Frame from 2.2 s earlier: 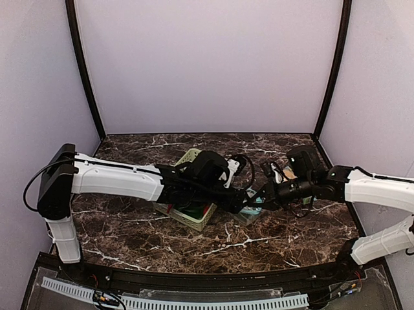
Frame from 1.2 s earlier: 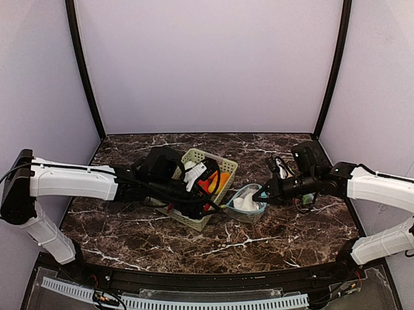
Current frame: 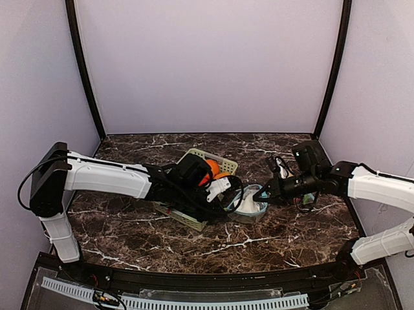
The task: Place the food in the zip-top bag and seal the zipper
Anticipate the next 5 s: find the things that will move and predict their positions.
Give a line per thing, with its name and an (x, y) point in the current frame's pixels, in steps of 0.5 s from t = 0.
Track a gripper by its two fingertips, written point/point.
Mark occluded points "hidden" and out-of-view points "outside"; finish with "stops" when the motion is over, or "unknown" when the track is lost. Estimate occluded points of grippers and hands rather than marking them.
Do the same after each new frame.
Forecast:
clear zip-top bag with blue zipper: (247, 204) (254, 201) (248, 217) (245, 225) (243, 223) (240, 220) stops
dark green round vegetable: hidden hidden (240, 229) (234, 234) (232, 233) (228, 227) (228, 224) (227, 229) (227, 229) (229, 227) (230, 225)
white garlic bulb: (247, 205) (252, 201) (254, 217) (251, 225) (252, 225) stops
left gripper: (230, 212)/(228, 215) (234, 211)/(232, 214) (232, 215)/(230, 218) (227, 221)/(225, 225) (225, 219)/(224, 223) (222, 213)/(221, 216) (222, 211)/(220, 215) (222, 215)/(220, 219) (220, 216)/(218, 221) (214, 212)/(213, 223) (186, 189)/(172, 197)
right gripper: (253, 196)/(254, 200) (264, 187)/(266, 190) (261, 187)/(272, 196) (248, 200)/(257, 208) (246, 211)/(259, 215) (253, 212)/(262, 215) (254, 210)/(263, 212) (253, 201)/(263, 205) (258, 208)/(267, 212) (261, 207)/(266, 210) (261, 205)/(266, 209)

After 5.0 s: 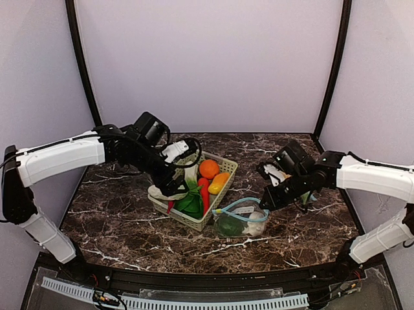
white radish with green leaves: (171, 191) (171, 191) (171, 191) (171, 183) (182, 159) (214, 158) (227, 161) (241, 162) (246, 178) (247, 189) (248, 190)
left gripper: (184, 187)/(169, 195) (181, 190)/(170, 201) (178, 189)/(169, 199) (176, 182)/(164, 191) (187, 162)/(174, 174) (219, 160)/(210, 168) (231, 163)/(225, 169) (221, 169)/(226, 181) (212, 201)/(215, 210) (215, 214)/(213, 219) (217, 213)/(216, 219)
right gripper: (261, 205)/(266, 209) (261, 205)/(267, 208) (261, 206)/(267, 210) (256, 204)/(269, 209) (258, 176)/(275, 189) (244, 160)/(256, 173) (235, 156)/(244, 165) (244, 157)/(251, 165) (245, 175)/(252, 181) (244, 188)/(252, 193) (244, 189)/(252, 195)

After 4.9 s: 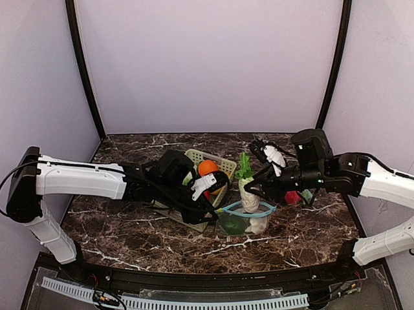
white radish with green leaves: (248, 188) (247, 197) (247, 201) (247, 204) (245, 212) (238, 213) (240, 209) (240, 209) (238, 211) (236, 217) (234, 219)
white garlic bulb: (257, 225) (257, 227) (257, 228) (257, 228) (256, 231) (252, 231) (253, 228) (253, 228) (253, 229) (252, 232) (252, 232)
right gripper: (245, 187)/(253, 192) (243, 197)/(251, 201) (243, 201)/(252, 206) (243, 203)/(252, 208) (238, 212)/(250, 216) (232, 213)/(246, 218) (237, 210)/(258, 219) (235, 200)/(255, 210) (230, 203)/(246, 210) (229, 207)/(243, 214) (225, 209)/(241, 217)

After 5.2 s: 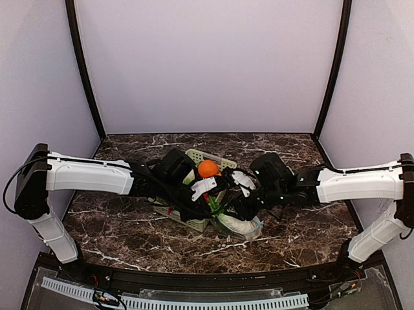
clear zip-top bag with blue zipper: (238, 224) (236, 223) (235, 220) (234, 218) (233, 217) (232, 217) (231, 216) (231, 216) (229, 217) stops
white radish with green leaves: (234, 220) (232, 220) (232, 218) (232, 216) (232, 214) (232, 213) (232, 212) (231, 213) (228, 214) stops
dark green round vegetable: (225, 225) (223, 224) (222, 222) (221, 221) (220, 221) (219, 220) (219, 220) (219, 220) (216, 221) stops
white garlic bulb: (252, 232) (251, 231) (250, 227) (249, 223) (248, 222) (246, 222) stops
left gripper: (213, 213)/(212, 216) (212, 213)/(210, 216) (211, 211)/(210, 214) (212, 210)/(211, 213) (213, 209)/(212, 212) (214, 206)/(213, 209) (214, 204)/(213, 207) (214, 204)/(213, 208) (212, 206)/(210, 210) stops
right gripper: (224, 211)/(240, 218) (221, 211)/(237, 219) (221, 210)/(236, 220) (222, 210)/(237, 222) (222, 209)/(239, 220) (221, 204)/(240, 215) (221, 200)/(239, 211) (222, 200)/(238, 212) (219, 204)/(234, 217) (216, 205)/(232, 217) (220, 204)/(238, 215)

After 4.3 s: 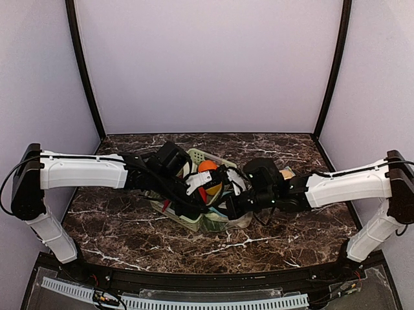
left gripper: (209, 208)/(208, 211) (210, 208)/(208, 211) (210, 207)/(209, 211) (211, 207)/(210, 211) (212, 207)/(210, 210) (212, 207)/(211, 210) (211, 209)/(209, 213) (208, 212)/(205, 217) (199, 211)/(197, 215) (201, 210)/(198, 214) (202, 209)/(200, 214)
right gripper: (214, 206)/(229, 218) (218, 205)/(235, 216) (223, 204)/(241, 213) (225, 202)/(244, 211) (222, 201)/(240, 210) (219, 200)/(236, 209) (216, 204)/(232, 212) (213, 208)/(229, 216) stops

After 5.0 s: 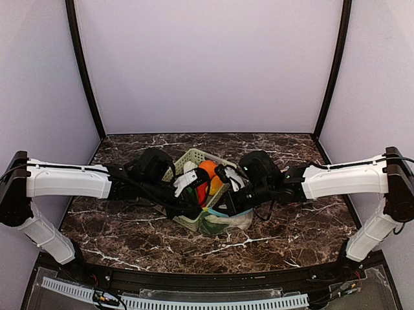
clear zip-top bag with blue zipper: (225, 220) (225, 219) (225, 218) (225, 218) (225, 218) (225, 219) (225, 219) (224, 219) (227, 226) (238, 229) (241, 229)
white radish with green leaves: (224, 218) (225, 216) (225, 215) (225, 215) (225, 216) (225, 217) (225, 217) (224, 218) (224, 225) (234, 230) (237, 231)
dark green round vegetable: (213, 225) (213, 224) (213, 224) (213, 223) (213, 223) (213, 224) (212, 225) (212, 225) (211, 230) (222, 235) (226, 236)
white garlic bulb: (243, 223) (242, 223) (241, 223) (241, 223) (241, 223) (241, 223) (241, 223) (240, 224) (238, 235) (250, 240) (254, 241)
left gripper: (202, 209)/(200, 214) (203, 207)/(201, 211) (204, 205)/(202, 209) (204, 205)/(202, 208) (203, 205)/(201, 208) (202, 206)/(200, 210) (201, 208)/(198, 213) (202, 207)/(198, 214) (202, 207)/(198, 214) (196, 199)/(193, 203) (204, 206)/(201, 211)
right gripper: (213, 208)/(229, 215) (218, 205)/(236, 212) (222, 202)/(243, 210) (217, 202)/(237, 209) (208, 203)/(223, 208) (204, 204)/(217, 209) (204, 206)/(216, 210) (204, 207)/(213, 211) (204, 208)/(212, 212) (214, 213)/(220, 217) (217, 214)/(223, 218)

